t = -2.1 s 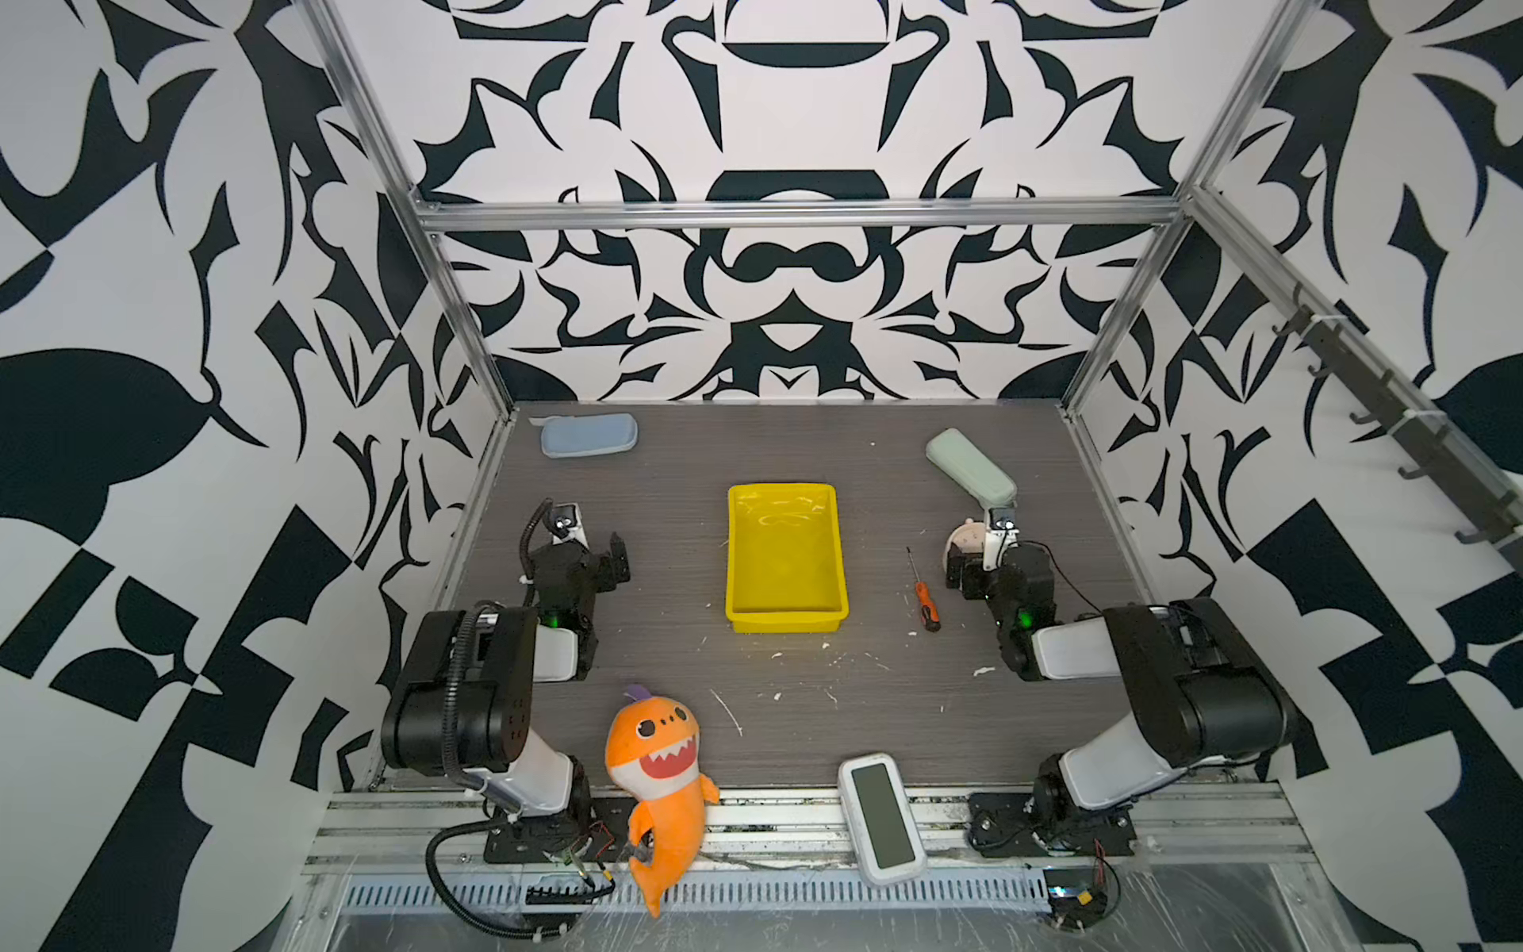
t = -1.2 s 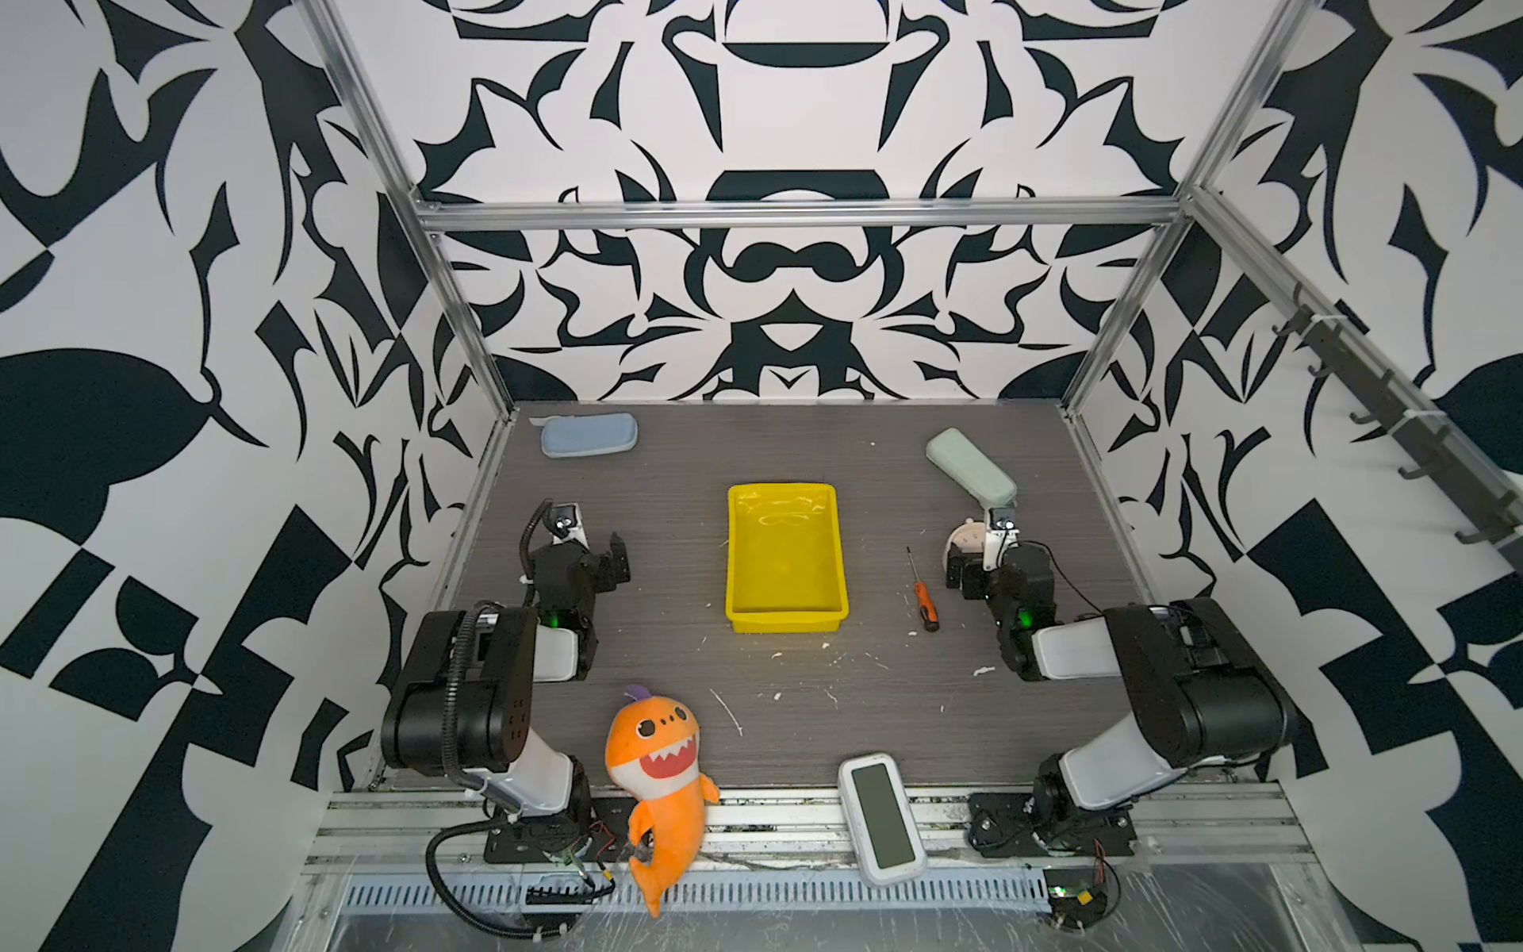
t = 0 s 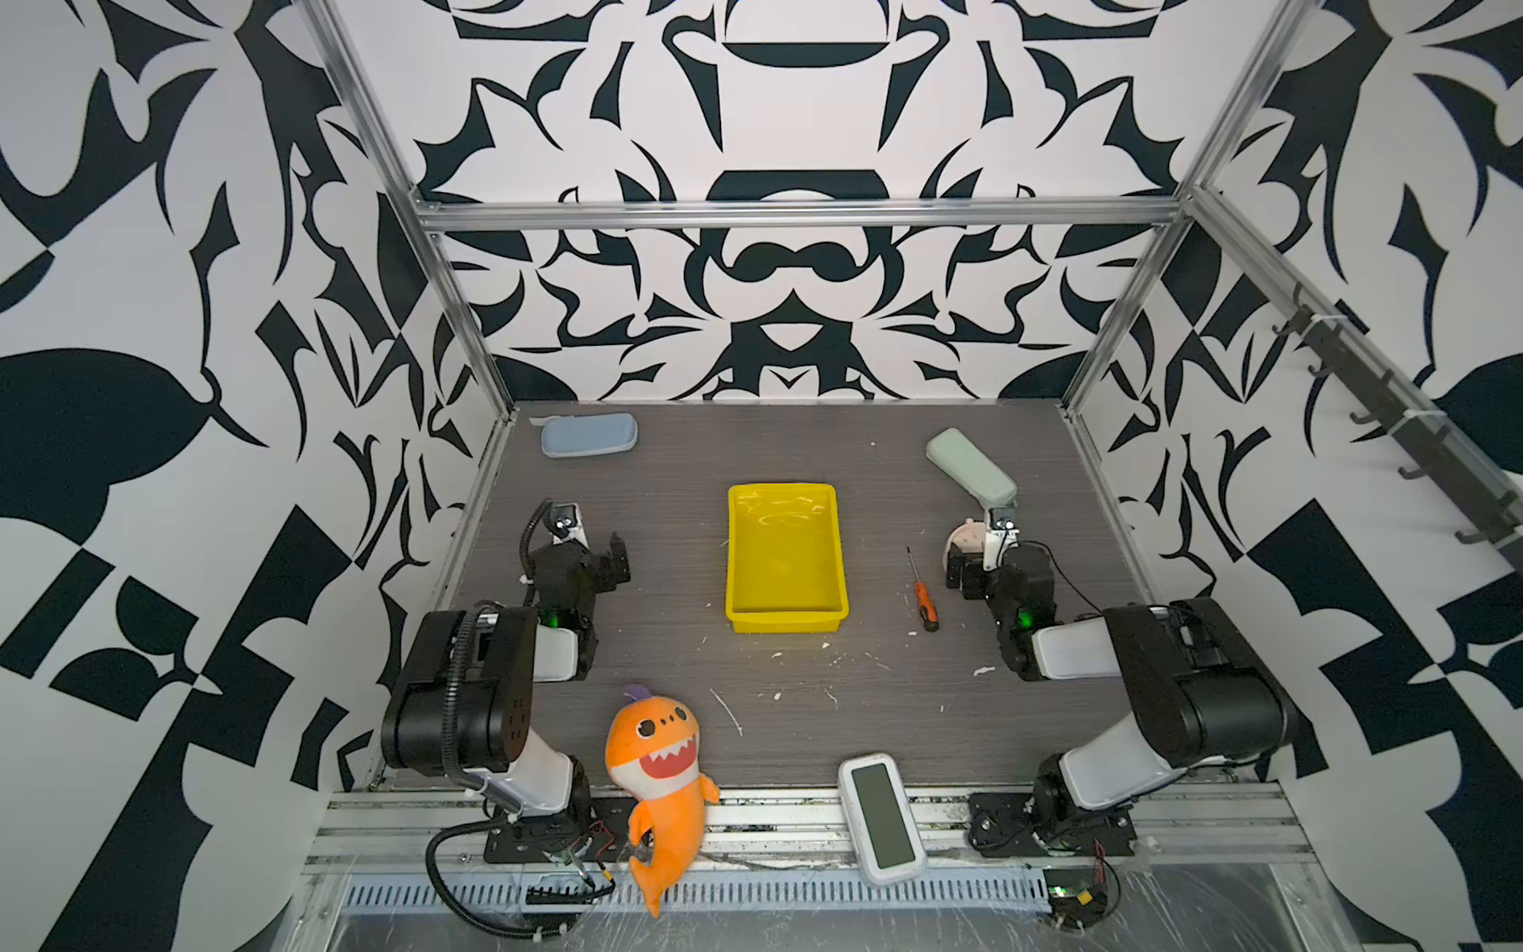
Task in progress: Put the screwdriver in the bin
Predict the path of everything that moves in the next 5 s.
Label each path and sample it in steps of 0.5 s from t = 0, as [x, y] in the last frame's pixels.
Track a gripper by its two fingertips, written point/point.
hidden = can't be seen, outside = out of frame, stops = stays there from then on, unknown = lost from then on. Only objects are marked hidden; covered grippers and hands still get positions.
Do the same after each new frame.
left gripper: [616, 535]/[624, 555] [616, 535]/[624, 555] [616, 535]/[624, 555] [605, 534]/[614, 553] [607, 533]/[614, 552] [664, 500]/[666, 524] [638, 555]/[650, 576] [602, 595]/[614, 612] stops
right gripper: [952, 545]/[949, 564] [952, 545]/[949, 564] [948, 551]/[946, 572] [955, 531]/[948, 555] [957, 538]/[942, 564] [985, 552]/[968, 576] [907, 566]/[902, 597] [880, 555]/[876, 588] [867, 553]/[866, 588] [871, 555]/[871, 587] [889, 562]/[887, 586]

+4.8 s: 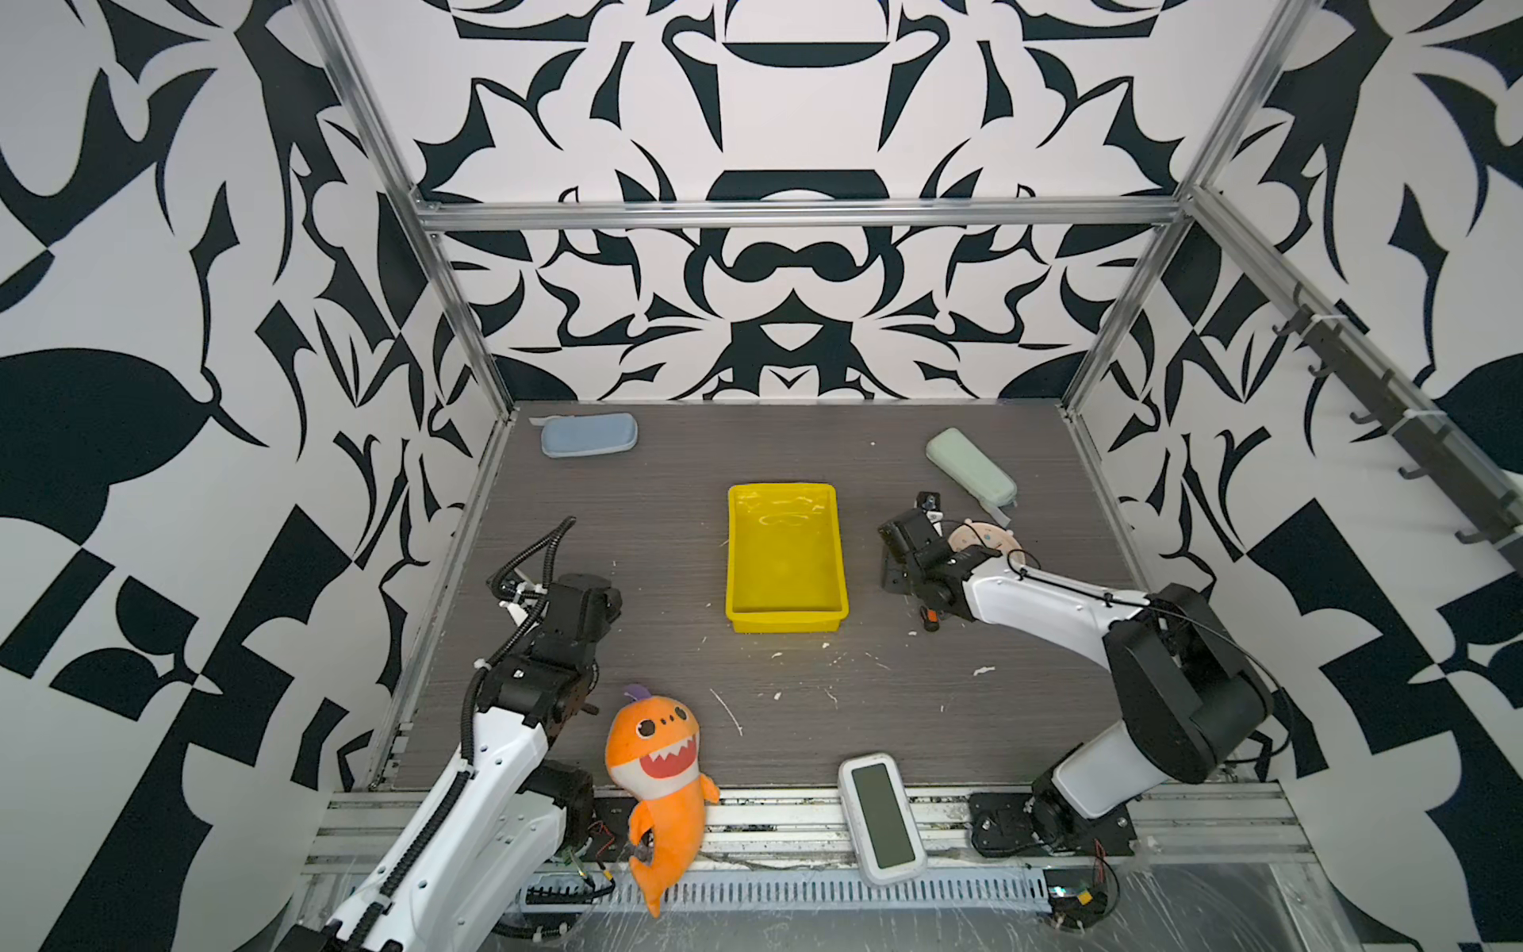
right gripper: [885, 555]/[885, 585] [895, 574]/[890, 588] [902, 570]/[897, 583] [907, 566]/[901, 582] [905, 569]/[897, 586] [897, 578]/[888, 590] [882, 575]/[874, 592] [880, 584]/[871, 597] [857, 579]/[849, 590] [814, 559]/[809, 574] [776, 557]/[773, 574]

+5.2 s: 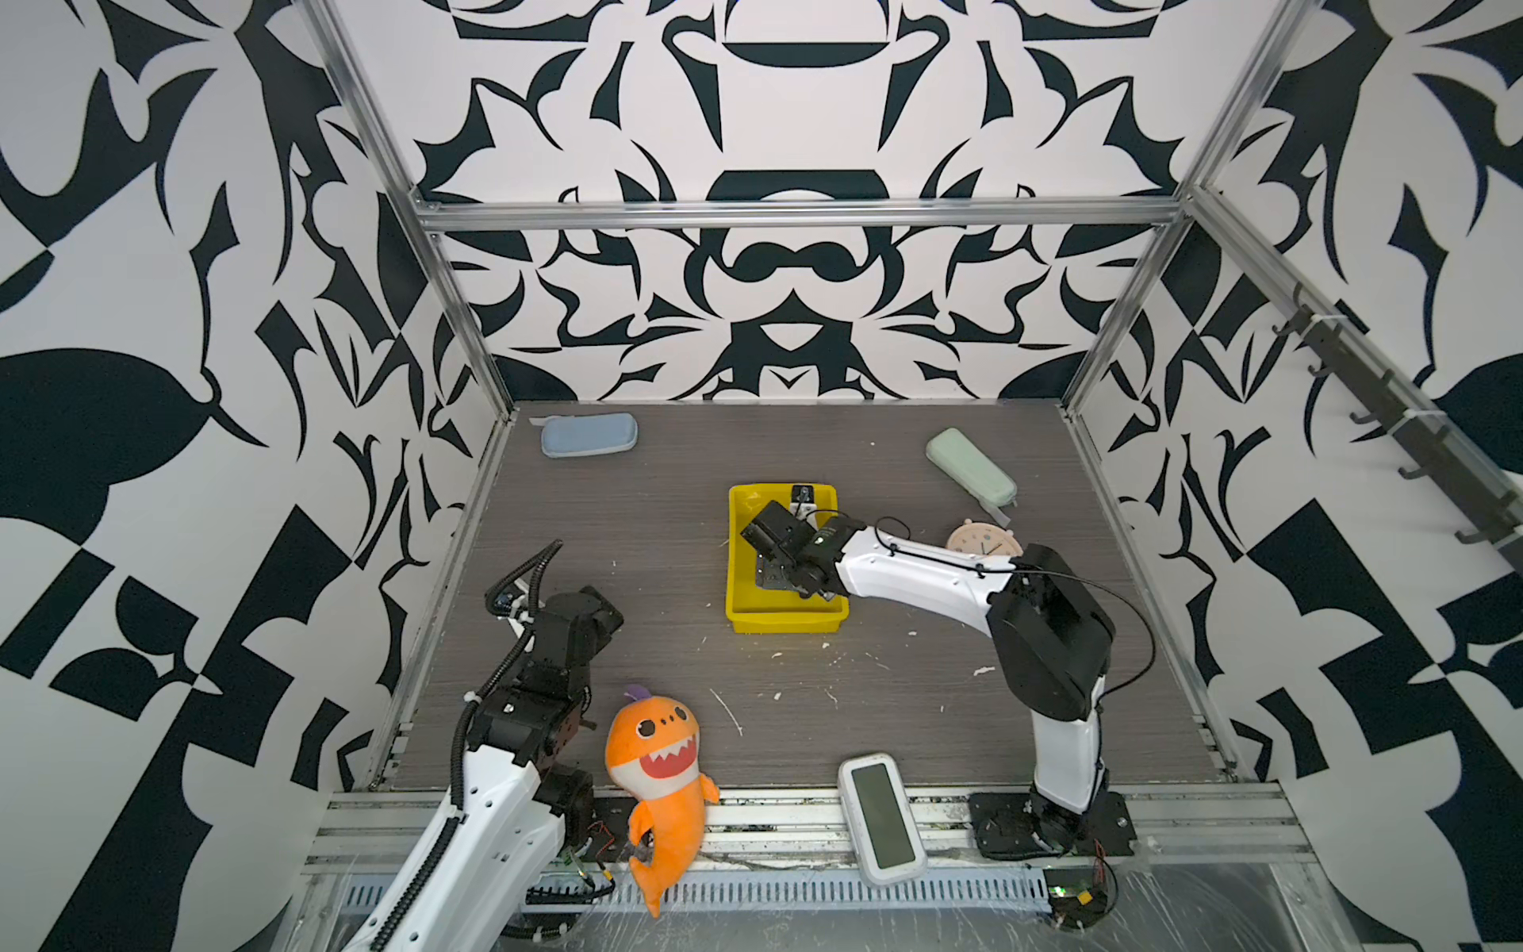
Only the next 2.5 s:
left gripper: [595, 590]/[619, 619] [604, 555]/[624, 583] [626, 545]/[638, 559] [612, 543]/[622, 557] [603, 537]/[613, 553] [602, 535]/[612, 552]
right gripper: [764, 566]/[761, 583] [919, 516]/[919, 547] [954, 595]/[942, 612] [974, 553]/[966, 572] [986, 555]/[977, 579] [957, 547]/[953, 570]

